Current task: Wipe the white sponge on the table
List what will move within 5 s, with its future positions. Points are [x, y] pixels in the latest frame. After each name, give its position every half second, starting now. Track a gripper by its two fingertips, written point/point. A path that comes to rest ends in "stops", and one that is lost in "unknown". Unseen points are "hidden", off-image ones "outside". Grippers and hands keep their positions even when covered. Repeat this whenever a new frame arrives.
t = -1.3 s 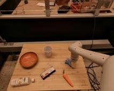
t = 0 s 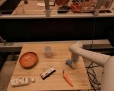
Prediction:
blue cloth: [70, 63] [71, 64] [71, 65] [73, 64] [73, 64] [72, 65] [71, 65] [74, 65] [73, 65] [72, 66] [71, 66]
robot's right gripper: [75, 65]/[75, 65] [76, 66]/[76, 66] [76, 67]/[76, 66] [78, 67]/[79, 66] [78, 67]/[78, 66] [78, 67]/[78, 66] [76, 67]/[76, 66] [79, 67]/[79, 67] [76, 66]/[77, 66] [76, 68]/[76, 67] [80, 67]/[80, 67]

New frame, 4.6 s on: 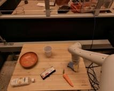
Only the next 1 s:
blue cloth: [72, 66] [70, 66] [69, 66]
robot's right gripper: [77, 68]/[77, 67] [80, 67]/[80, 67] [76, 67]/[76, 66]

